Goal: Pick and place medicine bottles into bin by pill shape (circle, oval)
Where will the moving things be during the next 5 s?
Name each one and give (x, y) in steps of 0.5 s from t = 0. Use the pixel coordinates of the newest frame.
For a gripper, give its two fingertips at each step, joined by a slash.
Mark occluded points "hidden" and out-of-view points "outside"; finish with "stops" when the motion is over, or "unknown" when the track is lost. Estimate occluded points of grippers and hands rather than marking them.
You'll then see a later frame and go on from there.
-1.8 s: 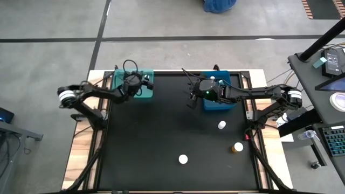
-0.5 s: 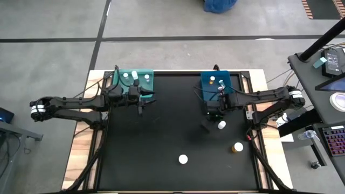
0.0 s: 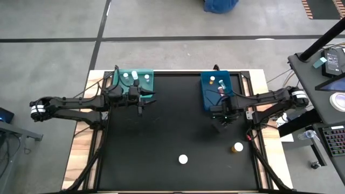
white medicine bottle: (222, 125) (222, 125) (222, 125) hidden hidden hidden (214, 88) stops
left gripper: (155, 93)/(156, 100) (155, 93)/(156, 100) (155, 93)/(156, 100) (155, 93)/(157, 100) (156, 93)/(157, 100) (156, 93)/(157, 100) (156, 92)/(157, 100) (156, 92)/(157, 100) (156, 92)/(157, 100) (156, 92)/(157, 100) (159, 101)/(159, 109)
right gripper: (219, 128)/(216, 119) (223, 129)/(216, 122) (223, 128)/(218, 123) (215, 119)/(212, 114) (208, 109)/(207, 104) (207, 100)/(208, 97) (209, 92)/(214, 93) (210, 88)/(216, 92) (210, 88)/(216, 92) (209, 88)/(217, 92) (203, 100)/(207, 96)

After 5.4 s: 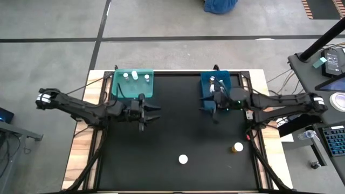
amber bottle with white cap: (183, 160) (183, 160) (183, 160) (183, 160) (183, 160) (183, 160) (182, 158) (179, 143) (163, 108) (140, 80) (136, 78)
left gripper: (161, 108)/(161, 116) (171, 124)/(171, 133) (175, 144)/(172, 154) (183, 152)/(180, 163) (185, 154)/(182, 164) (185, 155)/(182, 164) (185, 154)/(182, 162) (180, 139)/(178, 147) (163, 105)/(164, 112) (139, 79)/(144, 84) (134, 77)/(139, 83)
right gripper: (199, 109)/(200, 99) (207, 126)/(204, 112) (211, 131)/(208, 117) (211, 131)/(208, 117) (210, 131)/(207, 117) (208, 131)/(205, 118) (207, 130)/(204, 118) stops

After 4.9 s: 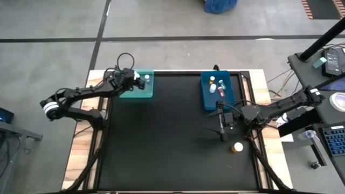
left gripper: (133, 77)/(139, 82) (136, 79)/(141, 85) (135, 79)/(142, 85) (135, 79)/(144, 86) (142, 83)/(149, 90) (152, 102)/(155, 112) (159, 116)/(159, 129) (159, 115)/(160, 128) (159, 111)/(160, 124) stops
right gripper: (205, 129)/(204, 117) (205, 129)/(204, 117) (205, 129)/(204, 117) (204, 128)/(204, 117) (203, 126)/(202, 116) (203, 134)/(205, 125) (214, 149)/(212, 142) (228, 158)/(224, 149) (234, 156)/(232, 145) (234, 155)/(234, 144) (232, 154)/(235, 143)

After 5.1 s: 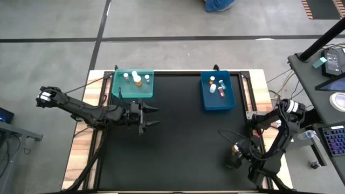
amber bottle with white cap: (237, 148) (237, 148) (236, 148) (236, 148) (235, 149) (228, 147) (214, 145) (200, 142) (188, 138) (175, 133) (175, 133)
left gripper: (160, 109)/(161, 122) (160, 109)/(161, 122) (160, 109)/(161, 122) (160, 109)/(161, 122) (160, 109)/(161, 122) (161, 111)/(162, 124) (163, 115)/(165, 127) (166, 119)/(167, 132) (169, 124)/(167, 137) (171, 129)/(168, 143) (173, 130)/(170, 143)
right gripper: (232, 154)/(236, 143) (230, 153)/(236, 144) (231, 153)/(235, 144) (231, 153)/(235, 145) (231, 153)/(234, 146) (224, 151)/(227, 144) (211, 150)/(214, 142) (198, 147)/(200, 139) (186, 142)/(187, 134) (175, 137)/(175, 130) (175, 137)/(175, 130)

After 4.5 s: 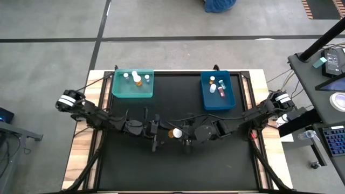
amber bottle with white cap: (175, 133) (175, 133) (174, 133) (174, 133) (173, 133) (172, 134) (172, 134) (172, 134) (178, 132) (183, 131) (184, 131)
left gripper: (171, 129)/(168, 143) (173, 130)/(170, 143) (173, 131)/(171, 139) (172, 131)/(171, 138) (171, 131)/(170, 138) (171, 132)/(169, 139) (171, 131)/(170, 139) (171, 131)/(170, 140) (173, 129)/(171, 141) (176, 127)/(175, 140) (181, 126)/(181, 139)
right gripper: (175, 137)/(175, 130) (175, 137)/(175, 130) (174, 137)/(174, 129) (175, 139)/(174, 128) (185, 144)/(181, 128) (182, 145)/(182, 129) (175, 142)/(176, 129) (173, 139)/(174, 131) (179, 137)/(178, 129) (183, 136)/(181, 128) (185, 135)/(183, 128)

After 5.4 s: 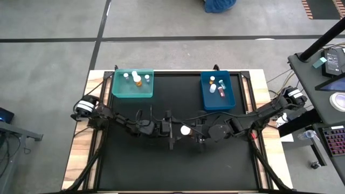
amber bottle with white cap: (185, 130) (185, 130) (182, 125) (158, 100) (132, 85) (128, 81) (129, 82) (129, 83) stops
left gripper: (185, 124)/(185, 137) (185, 126)/(185, 135) (180, 122)/(182, 129) (155, 99)/(160, 103) (129, 86)/(136, 88) (125, 82)/(132, 84) (126, 83)/(133, 85) (126, 84)/(133, 87) (132, 93)/(137, 97) (141, 106)/(144, 113) (151, 119)/(150, 129)
right gripper: (186, 135)/(184, 127) (186, 136)/(184, 126) (191, 134)/(188, 120) (196, 129)/(199, 116) (197, 128)/(202, 115) (197, 128)/(202, 115) (197, 128)/(202, 115) (197, 128)/(202, 115) (196, 128)/(201, 115) (195, 128)/(199, 115) (193, 128)/(198, 115)

